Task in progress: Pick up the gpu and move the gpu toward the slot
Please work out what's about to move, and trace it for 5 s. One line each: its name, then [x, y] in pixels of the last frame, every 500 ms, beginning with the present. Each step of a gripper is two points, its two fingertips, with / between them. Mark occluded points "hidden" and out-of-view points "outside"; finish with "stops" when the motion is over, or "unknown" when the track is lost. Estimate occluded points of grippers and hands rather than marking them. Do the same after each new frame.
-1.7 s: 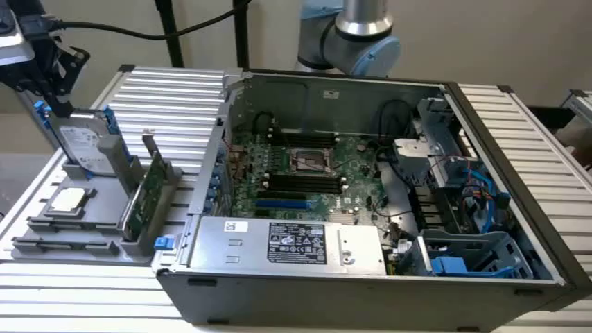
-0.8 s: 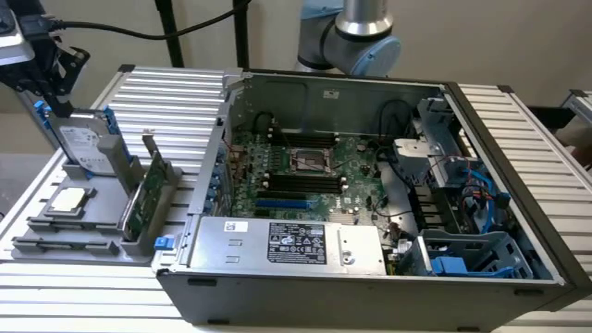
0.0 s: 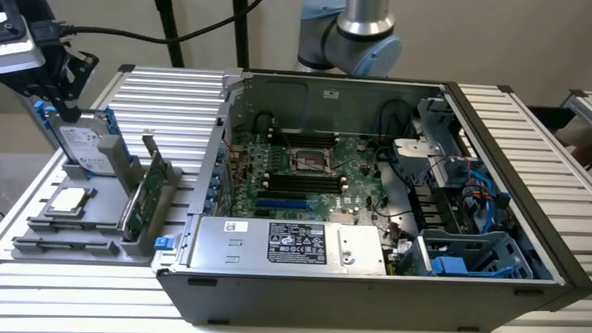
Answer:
black two-finger gripper: [68, 120]/[76, 119] [82, 127]/[91, 126] [97, 133]/[105, 132] [111, 138]/[118, 137] [109, 138]/[121, 137] [105, 138]/[125, 137] [97, 136]/[132, 137] [99, 141]/[134, 142] [101, 146]/[136, 147] [104, 152]/[138, 153] [106, 157]/[139, 158]

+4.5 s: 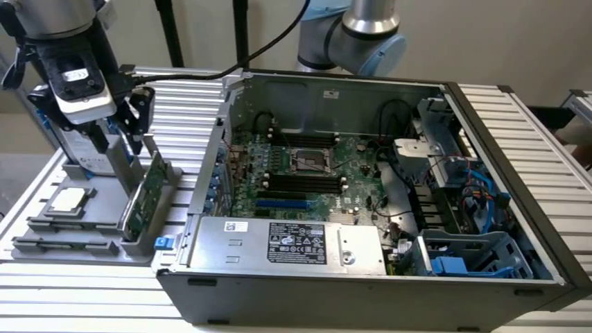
black two-finger gripper: [104, 152]/[138, 153] [106, 157]/[139, 158] [107, 163]/[141, 162] [109, 168]/[143, 167] [112, 173]/[145, 172] [114, 177]/[147, 176] [117, 181]/[149, 180] [118, 185]/[150, 184] [119, 189]/[150, 188] [121, 192]/[151, 191] [122, 194]/[151, 193]

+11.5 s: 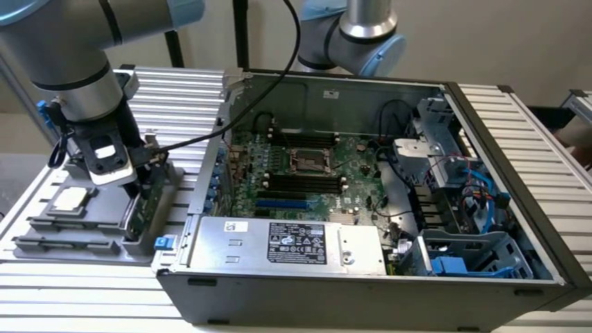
green graphics card: [146, 196] [145, 196] [145, 195] [143, 193] [141, 189] [137, 182] [133, 176] [131, 169] [134, 161] [137, 152] [145, 143]
black two-finger gripper: [134, 196]/[146, 196] [134, 196]/[146, 196] [133, 195]/[145, 195] [132, 192]/[144, 192] [130, 188]/[142, 188] [126, 179]/[139, 179] [122, 171]/[136, 171] [120, 162]/[134, 162] [123, 151]/[137, 151] [125, 140]/[141, 140] [133, 129]/[149, 129]

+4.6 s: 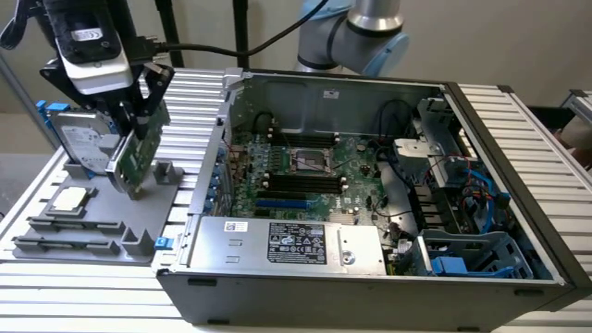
green graphics card: [138, 151] [147, 141] [162, 133] [178, 128] [195, 125] [213, 125] [231, 126] [250, 128] [270, 131] [290, 134] [308, 139]
black two-finger gripper: [126, 138]/[142, 138] [135, 127]/[151, 127] [151, 117]/[167, 117] [169, 112]/[184, 112] [188, 108]/[204, 109] [207, 108]/[223, 110] [226, 109]/[243, 111] [246, 112]/[262, 114] [265, 116]/[282, 117] [284, 121]/[301, 123] [302, 127]/[318, 128]

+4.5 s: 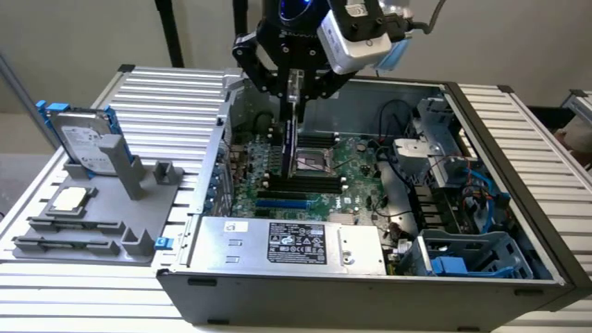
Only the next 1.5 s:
green graphics card: [290, 134] [308, 139] [318, 140] [325, 141]
black two-finger gripper: [284, 121]/[301, 123] [302, 127]/[318, 128] [312, 129]/[327, 130] [317, 130]/[333, 131]

